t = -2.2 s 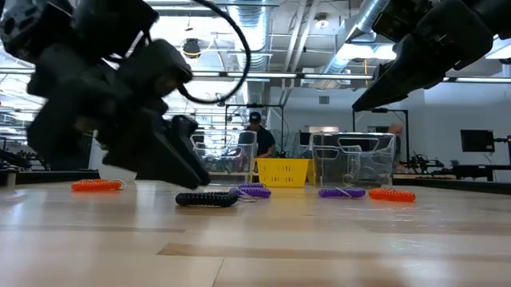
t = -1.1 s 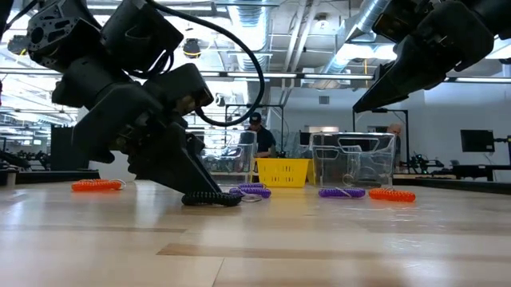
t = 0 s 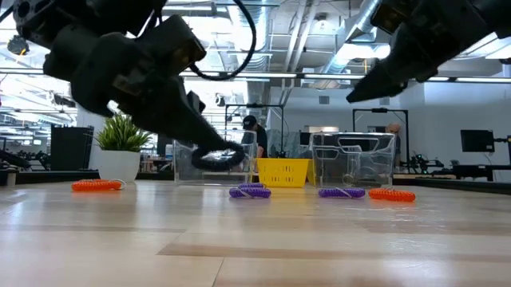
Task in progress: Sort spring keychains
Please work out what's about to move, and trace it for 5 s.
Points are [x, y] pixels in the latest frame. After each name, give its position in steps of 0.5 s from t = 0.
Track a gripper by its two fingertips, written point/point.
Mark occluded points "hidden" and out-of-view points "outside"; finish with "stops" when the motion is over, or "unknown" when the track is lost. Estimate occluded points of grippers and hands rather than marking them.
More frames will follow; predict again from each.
black spring keychain: [218, 156] [239, 133] [259, 109] [288, 82] [278, 69] [280, 56] [280, 68] [281, 71] [278, 65] [280, 71] [298, 92]
robot's left gripper: [224, 144]/[223, 144] [243, 118]/[243, 118] [257, 95]/[257, 95] [284, 76]/[284, 76] [277, 66]/[277, 65] [279, 53]/[278, 52] [279, 66]/[278, 65] [279, 66]/[278, 65] [279, 66]/[278, 65] [278, 71]/[277, 67] [274, 93]/[274, 87]
robot's right gripper: [357, 90]/[349, 100] [335, 50]/[330, 65] [312, 56]/[309, 69] [294, 92]/[295, 100] [305, 97]/[297, 105] [311, 93]/[300, 102] [312, 66]/[298, 78] [306, 68]/[298, 74] [297, 71]/[297, 71] [297, 72]/[297, 72] [304, 91]/[304, 91]

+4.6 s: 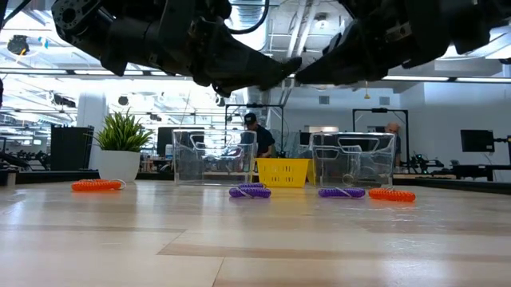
black spring keychain: [280, 73] [306, 93] [345, 101] [350, 146] [354, 180] stops
robot's left gripper: [278, 73]/[277, 67] [270, 103]/[271, 99] [267, 112]/[269, 109] [267, 112]/[269, 109] [268, 111]/[269, 108] [252, 139]/[252, 139] [211, 135]/[212, 132] [119, 168]/[119, 167] [102, 186]/[103, 185] [100, 191]/[100, 192] [111, 182]/[111, 182]
robot's right gripper: [299, 80]/[298, 80] [309, 92]/[309, 92] [354, 98]/[354, 98] [358, 128]/[358, 128] [348, 129]/[355, 126] [334, 92]/[337, 93] [368, 67]/[366, 71] [371, 93]/[369, 94] [363, 111]/[362, 111] stops

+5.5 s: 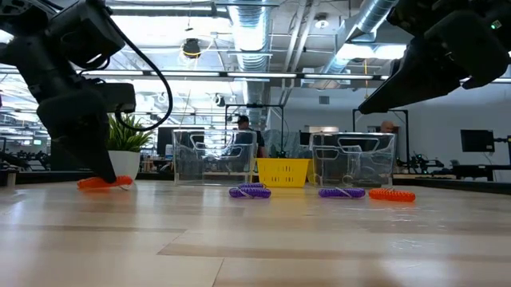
orange spring keychain: [105, 183] [121, 175] [198, 85] [210, 71] [213, 91] [218, 113] [224, 137] [231, 168] [233, 181] stops
robot's left gripper: [114, 180]/[114, 180] [128, 172]/[128, 172] [206, 63]/[206, 61] [207, 69]/[210, 68] [211, 88]/[215, 85] [217, 121]/[222, 117] [219, 133]/[226, 127] [223, 127]/[228, 124] [170, 113]/[170, 112] [126, 159]/[129, 161] [107, 172]/[110, 172]

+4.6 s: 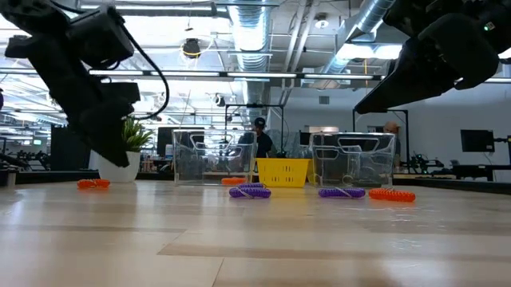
orange spring keychain: [93, 183] [93, 183] [92, 183] [124, 149] [161, 115] [208, 81] [225, 120] [222, 147] [218, 179] stops
robot's left gripper: [122, 164]/[126, 165] [104, 174]/[107, 174] [85, 191]/[88, 191] [98, 183]/[98, 182] [198, 59]/[199, 58] [212, 77]/[212, 77] [227, 116]/[229, 115] [223, 124]/[229, 121] [223, 126]/[229, 124] [239, 73]/[239, 67] [236, 55]/[232, 47]
robot's right gripper: [359, 110]/[357, 110] [359, 110]/[357, 110] [359, 110]/[357, 110] [359, 110]/[357, 110] [359, 110]/[357, 110] [354, 102]/[352, 102] [354, 102]/[352, 103] [365, 119]/[363, 118] [390, 146]/[387, 144] [394, 150]/[391, 148] [402, 147]/[399, 146]

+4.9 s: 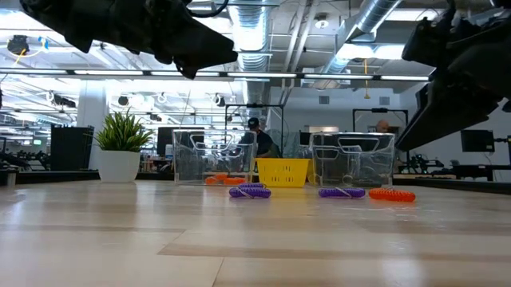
robot's left gripper: [236, 55]/[232, 47] [235, 56]/[231, 48] [218, 49]/[212, 40] [215, 51]/[208, 42] [215, 51]/[209, 42] [215, 51]/[209, 42] [215, 51]/[208, 43] [211, 59]/[205, 50] stops
robot's right gripper: [401, 147]/[398, 146] [400, 146]/[398, 145] [389, 133]/[386, 134] [390, 132]/[387, 133] [371, 138]/[369, 134] [390, 102]/[389, 101] [403, 138]/[403, 138] [397, 137]/[397, 139] [394, 132]/[393, 134] [405, 169]/[401, 167] [394, 195]/[392, 190]

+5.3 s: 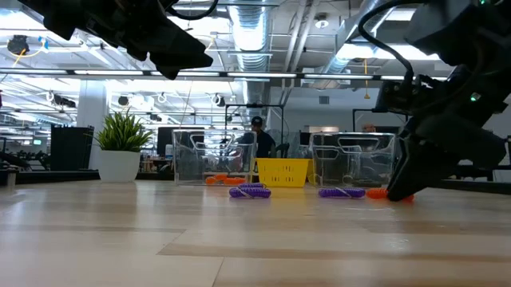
orange spring keychain: [390, 195] [401, 189] [353, 113] [315, 54] [288, 32] [258, 42] [263, 34] [262, 45] [264, 57] [256, 53] [248, 50]
robot's left gripper: [210, 61]/[204, 52] [210, 61]/[204, 52] [220, 60]/[214, 53] [249, 55]/[245, 51] [256, 64]/[250, 60] [267, 69]/[261, 66] [255, 76]/[243, 72] [256, 65]/[244, 60] [262, 58]/[253, 54] [261, 57]/[261, 57] [258, 50]/[258, 50]
robot's right gripper: [399, 212]/[397, 207] [406, 196]/[406, 195] [341, 94]/[340, 95] [319, 48]/[318, 48] [297, 29]/[296, 31] [261, 33]/[260, 35] [271, 25]/[270, 27] [270, 42]/[270, 43] [269, 49]/[269, 50] [265, 54]/[265, 55] [282, 58]/[277, 70]

